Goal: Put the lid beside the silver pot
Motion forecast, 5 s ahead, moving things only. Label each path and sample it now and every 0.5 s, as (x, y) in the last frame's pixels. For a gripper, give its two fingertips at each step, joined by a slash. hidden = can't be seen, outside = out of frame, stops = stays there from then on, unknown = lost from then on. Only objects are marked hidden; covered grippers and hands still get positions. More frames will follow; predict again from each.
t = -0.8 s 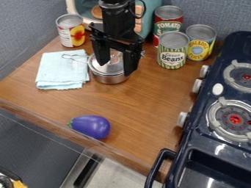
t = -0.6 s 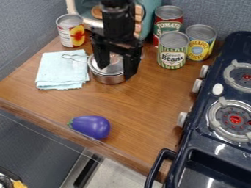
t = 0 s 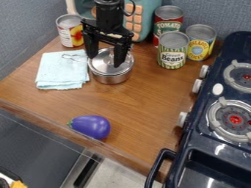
silver lid: (111, 62) (111, 62) (111, 62) (111, 62) (111, 62) (106, 66) (98, 63) (97, 55) (123, 65) (149, 75) (152, 81)
silver pot with wire handle: (110, 66) (110, 66) (110, 66) (110, 66) (110, 66) (106, 70) (104, 73) stops
black robot gripper: (93, 58)/(117, 67) (89, 55)/(113, 64) (94, 57)/(119, 65) (98, 60)/(121, 67) (107, 62)/(119, 64) (102, 65)/(110, 67) (93, 61)/(99, 63) (94, 54)/(100, 56) (121, 64)/(126, 66) (147, 73)/(153, 76) (149, 79)/(155, 82)

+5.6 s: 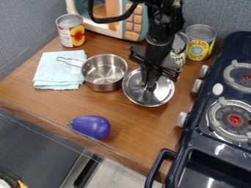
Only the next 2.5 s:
silver lid: (149, 87) (148, 89) (148, 91) (147, 95) stops
black robot gripper: (144, 86)/(150, 88) (144, 87)/(149, 90) (143, 89)/(149, 91) (136, 86)/(157, 95) (105, 74)/(135, 83) (81, 78)/(114, 86)

